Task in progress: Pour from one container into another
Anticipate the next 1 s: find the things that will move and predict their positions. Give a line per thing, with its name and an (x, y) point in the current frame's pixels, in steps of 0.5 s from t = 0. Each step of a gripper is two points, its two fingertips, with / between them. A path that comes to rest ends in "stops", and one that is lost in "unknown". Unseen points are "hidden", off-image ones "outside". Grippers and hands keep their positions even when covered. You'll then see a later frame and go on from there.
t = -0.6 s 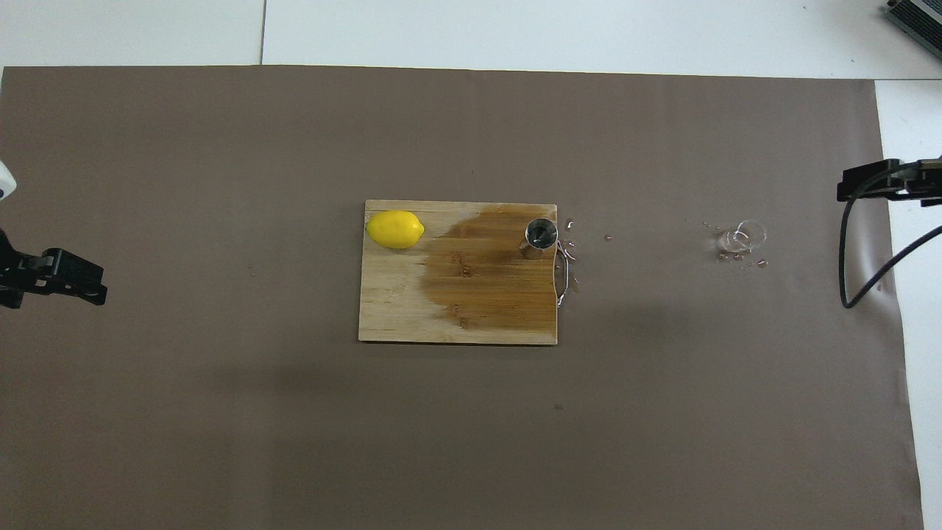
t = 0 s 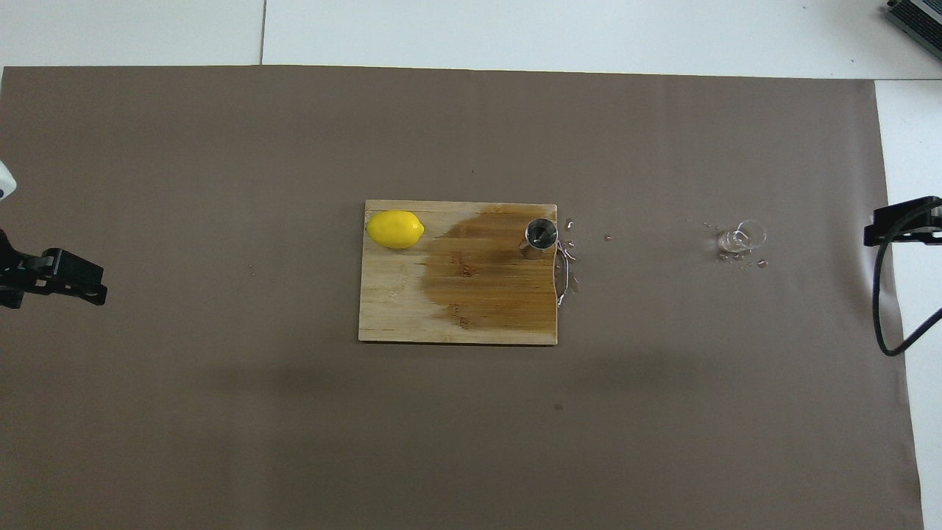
robot's right gripper: outside/(873, 236) (941, 258)/(855, 249) (922, 256)/(836, 250)

